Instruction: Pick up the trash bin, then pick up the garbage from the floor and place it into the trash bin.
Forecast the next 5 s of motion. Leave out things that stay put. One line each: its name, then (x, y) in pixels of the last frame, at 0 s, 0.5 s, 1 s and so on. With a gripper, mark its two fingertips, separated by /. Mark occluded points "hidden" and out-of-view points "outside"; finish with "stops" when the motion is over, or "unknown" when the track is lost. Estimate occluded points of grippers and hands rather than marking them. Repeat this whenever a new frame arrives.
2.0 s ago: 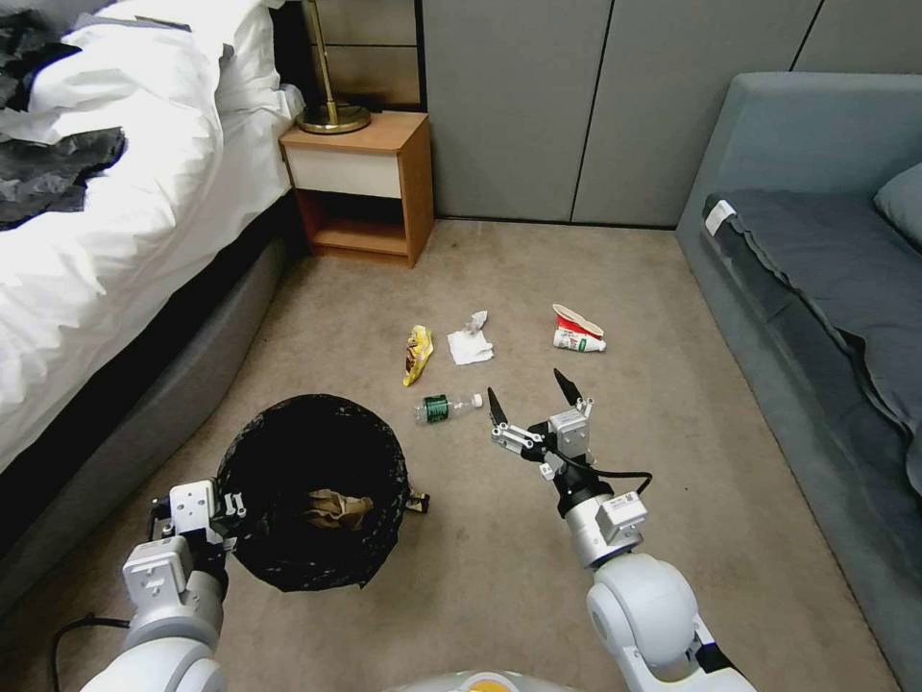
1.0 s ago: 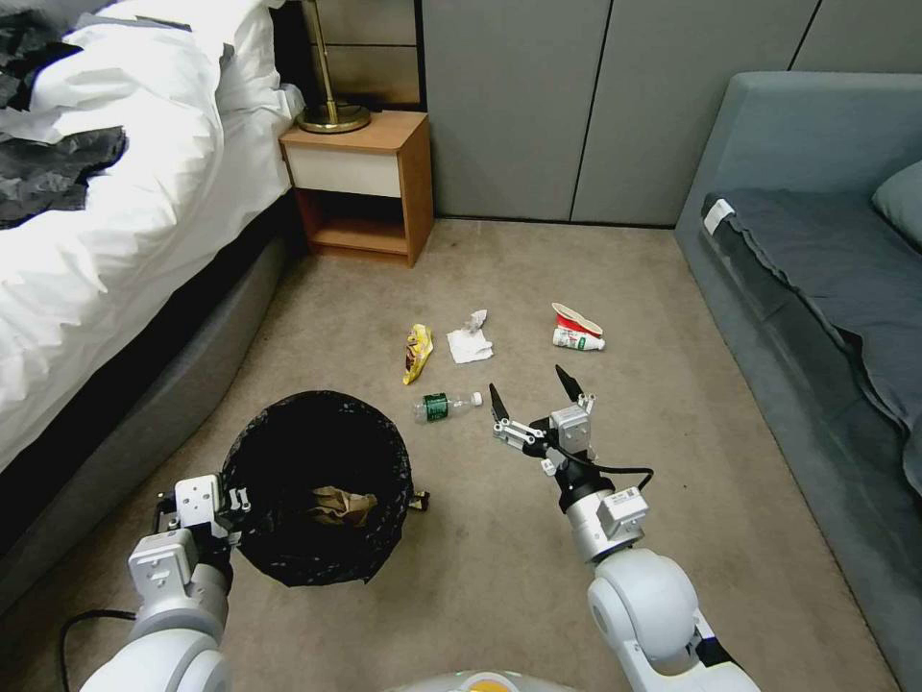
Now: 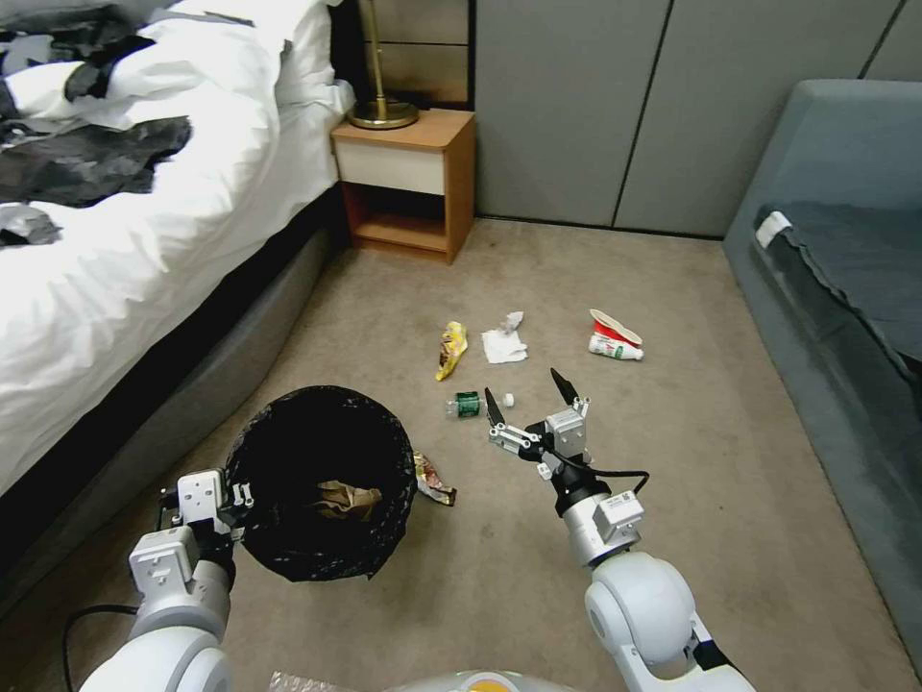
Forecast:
trash bin with black liner: (321, 483) (321, 484) (321, 483) (321, 492) (316, 505) (312, 513) (314, 511) stops
silver and gold foil wrapper: (422, 471) (456, 469) (465, 469) stops
clear plastic bottle with green label: (477, 404) (521, 406) (534, 408) (537, 408) stops
flattened red paper cup: (615, 330) (669, 346) (686, 352) (690, 353) stops
robot's left gripper: (237, 464)/(238, 464) (237, 465)/(238, 465) (236, 463)/(237, 463) (238, 469)/(239, 469) (229, 484)/(230, 483) (226, 493)/(227, 493) (229, 492)/(230, 492) stops
robot's right gripper: (551, 373)/(487, 392) (551, 373)/(488, 393) (545, 373)/(483, 394) (505, 402)/(455, 426) (494, 437)/(454, 459) (509, 438)/(472, 460) (513, 448)/(478, 471) (501, 446)/(465, 471) (502, 447)/(468, 472) (494, 457)/(474, 472) (486, 479)/(485, 480)

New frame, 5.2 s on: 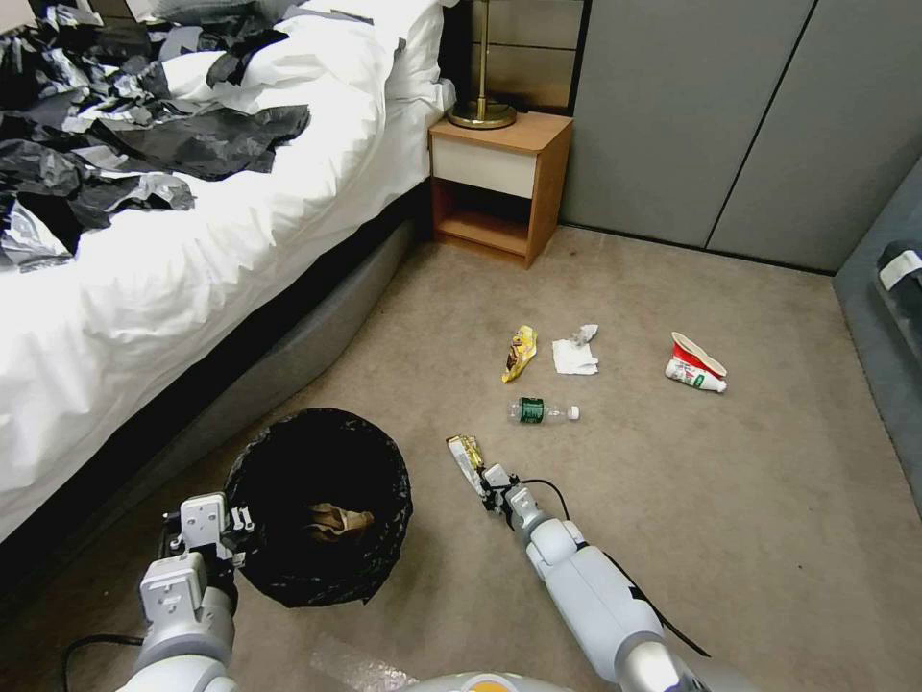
trash bin with black liner: (318, 507) (319, 504) (328, 500) (335, 500) (339, 497) (339, 497) (337, 496) (336, 496) (340, 477) stops
silver and gold foil wrapper: (471, 470) (469, 453) (438, 385) (366, 396) (330, 469) (331, 495) hidden hidden hidden hidden hidden
clear plastic bottle with green label: (543, 411) (542, 411) (539, 409) (539, 409) (539, 409) (539, 409) (539, 409) (539, 409) (539, 409) (512, 408) (479, 407)
flattened red paper cup: (697, 356) (696, 356) (693, 353) (691, 353) (691, 353) (691, 353) (691, 353) (691, 353) (691, 353) (658, 344) (617, 333)
robot's left gripper: (233, 487)/(234, 486) (232, 483)/(233, 483) (247, 479)/(248, 479) (253, 477)/(254, 477) (258, 476)/(259, 475) (257, 475)/(258, 475) (257, 474)/(257, 474) (256, 473)/(257, 473) (262, 449)/(263, 448) stops
robot's right gripper: (486, 484)/(486, 484) (482, 474)/(482, 474) (455, 364)/(454, 364) (378, 405)/(378, 405) (344, 478)/(344, 478) (356, 474)/(340, 494) (378, 457)/(333, 511) (436, 383)/(374, 433) (610, 385)/(537, 398) (640, 407)/(570, 413) (646, 405)/(577, 410)

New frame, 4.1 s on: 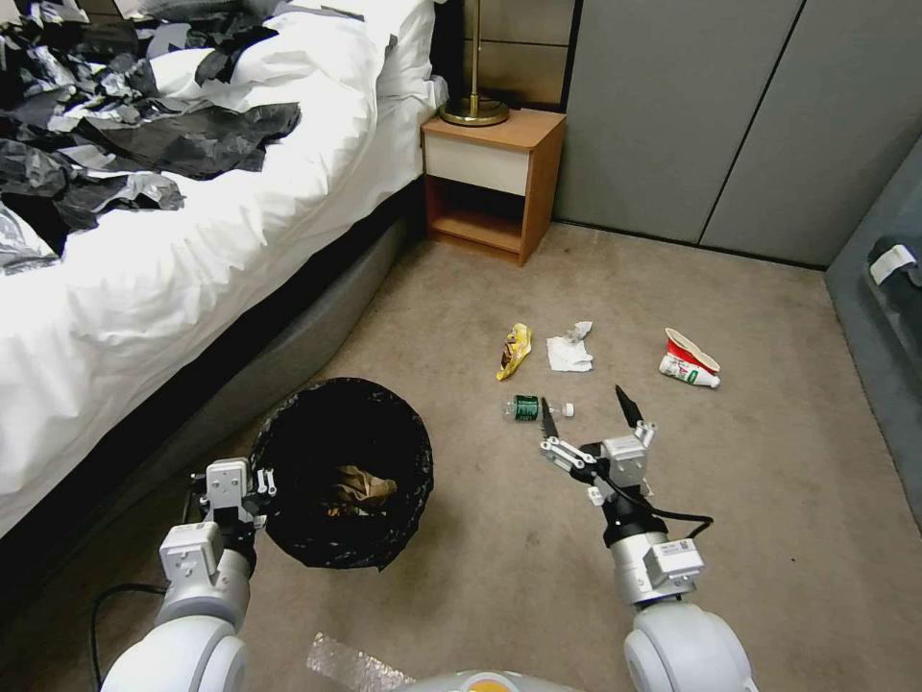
clear plastic bottle with green label: (539, 409) (506, 408) (473, 407) (439, 405) (429, 407) (421, 408) (425, 409) (425, 419) (423, 447) (422, 474) (422, 474)
flattened red paper cup: (691, 353) (650, 342) (609, 331) (568, 320) (554, 318) (545, 317) (551, 318) (553, 326) (557, 346) (562, 366) (562, 366)
robot's right gripper: (620, 392)/(548, 403) (640, 408)/(571, 413) (647, 406)/(578, 410) stops

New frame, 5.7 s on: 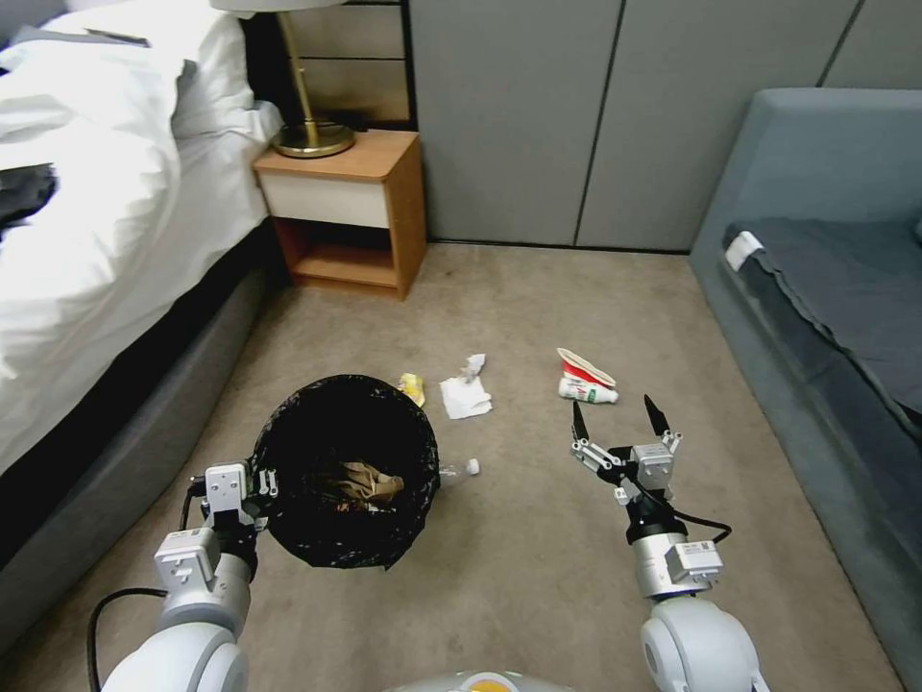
trash bin with black liner: (346, 471) (346, 473) (346, 473) (343, 476) (339, 485) (337, 489) (336, 496) (334, 496) (335, 494) (337, 492) (344, 489)
clear plastic bottle with green label: (439, 474) (490, 473) (501, 473) (501, 473) (501, 473) (501, 473) (501, 467) (501, 467) (497, 476) (500, 469) (494, 394)
flattened red paper cup: (585, 370) (652, 390) (668, 395) stops
robot's left gripper: (266, 446)/(267, 446) (266, 447)/(267, 447) (266, 448)/(266, 448) (266, 452)/(267, 452) (260, 463)/(261, 463) (257, 464)/(258, 464) (256, 471)/(257, 471) (254, 471)/(254, 471) (255, 470)/(256, 470) (258, 465)/(258, 465) (267, 461)/(268, 461)
robot's right gripper: (645, 399)/(576, 405) (644, 400)/(576, 407) (622, 392)/(557, 407) (542, 400)/(497, 435) (511, 439)/(485, 483) (521, 449)/(502, 493) (516, 432)/(495, 474) (505, 444)/(483, 485) (502, 465)/(486, 491) (503, 460)/(496, 469) (494, 370)/(483, 379)

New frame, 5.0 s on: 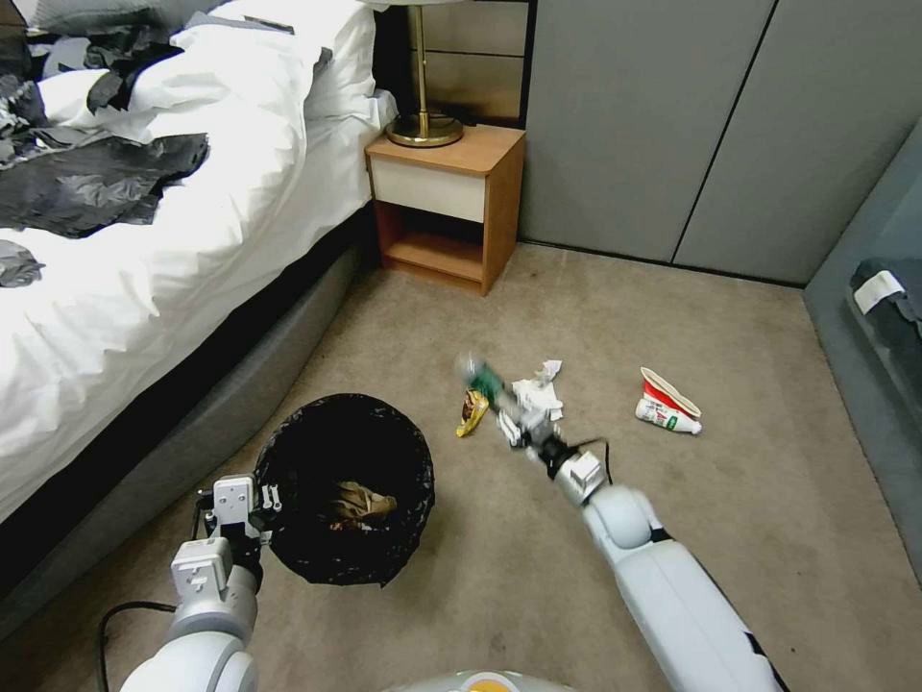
clear plastic bottle with green label: (494, 394) (385, 385) (370, 437) (355, 488) (345, 521) (344, 527) (343, 532) (342, 537) (343, 532) stops
flattened red paper cup: (668, 395) (668, 395) (668, 395) (668, 395) (668, 395) (668, 395) (668, 395) (661, 393) (624, 381) (581, 369) (575, 368)
robot's right gripper: (494, 370)/(483, 379) (380, 401)/(365, 414) (341, 472)/(328, 487) (362, 457)/(328, 496) (383, 439)/(328, 502) (534, 361)/(462, 400) (622, 423)/(547, 442) (626, 430)/(553, 445) (633, 423)/(560, 438) stops

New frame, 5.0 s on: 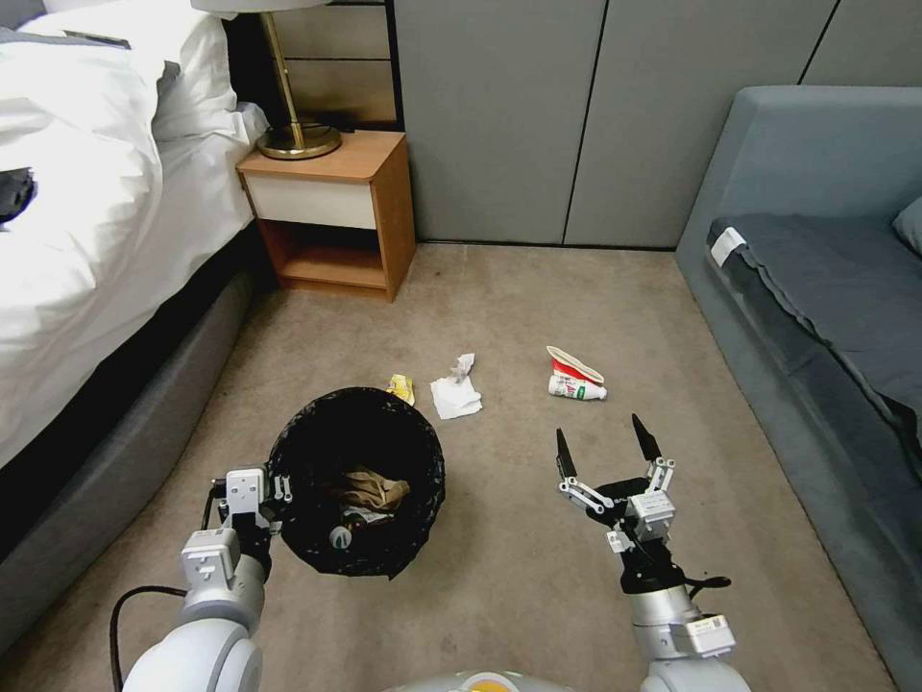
flattened red paper cup: (575, 368) (575, 368) (576, 382) (586, 425) (590, 439) (593, 452) (595, 460) stops
robot's right gripper: (632, 419)/(560, 433) (637, 417)/(564, 430) (640, 417)/(567, 430) (643, 419)/(570, 432) (643, 419)/(569, 433) (659, 406)/(590, 420) (627, 418)/(581, 450) (605, 459)/(578, 502) (600, 472)/(575, 515) (602, 469)/(575, 508) (599, 465)/(571, 502)

